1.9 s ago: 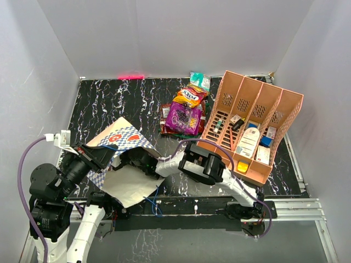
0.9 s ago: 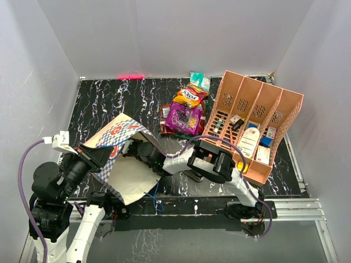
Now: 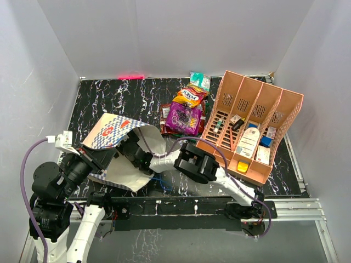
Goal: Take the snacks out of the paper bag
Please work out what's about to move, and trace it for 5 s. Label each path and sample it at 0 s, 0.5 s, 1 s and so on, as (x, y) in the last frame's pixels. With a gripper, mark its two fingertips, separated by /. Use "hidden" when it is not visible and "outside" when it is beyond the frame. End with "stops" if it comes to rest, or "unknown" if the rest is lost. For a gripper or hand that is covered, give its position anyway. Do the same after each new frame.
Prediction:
blue checkered paper bag: (123, 152) (121, 154) (118, 156) (111, 154) (111, 159) (117, 148) (123, 140) (129, 138) (135, 142) (131, 143) (132, 145)
small green snack packet: hidden hidden hidden hidden hidden hidden hidden hidden (131, 147) (148, 129) (169, 109)
robot's left gripper: (115, 148)/(116, 148) (112, 150)/(113, 150) (110, 150)/(110, 150) (115, 147)/(116, 147) (125, 149)/(126, 149) (120, 150)/(121, 150) (112, 151)/(113, 151) (114, 143)/(115, 142) (113, 133)/(114, 133) (106, 124)/(107, 123) (111, 106)/(111, 105)
robot's right gripper: (112, 144)/(126, 132) (118, 139)/(120, 137) (120, 135)/(121, 134) (103, 152)/(111, 139) (95, 153)/(106, 137) (115, 133)/(119, 130) (130, 129)/(130, 128) (126, 144)/(127, 143) (129, 162)/(129, 161) (140, 165)/(140, 163) (165, 116)/(166, 115)

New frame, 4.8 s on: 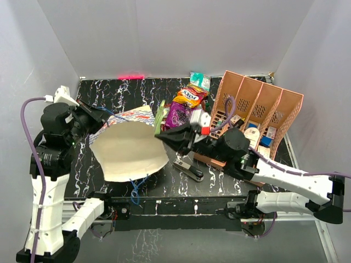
blue checkered paper bag: (129, 144) (137, 146) (128, 148) (120, 150) stops
small green snack packet: (160, 117) (188, 95) hidden hidden hidden hidden (181, 119) stops
robot's left gripper: (109, 113)/(110, 112) (106, 102)/(107, 102) (91, 122)/(91, 121) (85, 125)/(88, 122) (74, 127)/(89, 113) (68, 125)/(86, 111) (69, 125)/(88, 111) (72, 116)/(96, 110) (43, 98)/(74, 102) (51, 96)/(82, 99) (54, 96)/(84, 99)
robot's right gripper: (155, 134)/(155, 132) (183, 99)/(184, 98) (183, 110)/(184, 109) (181, 116)/(182, 116) (181, 117)/(183, 117) (190, 125)/(195, 122) (183, 120)/(201, 111) (183, 121)/(203, 114) (228, 81)/(253, 73) (235, 83)/(261, 76) (236, 83)/(262, 77)

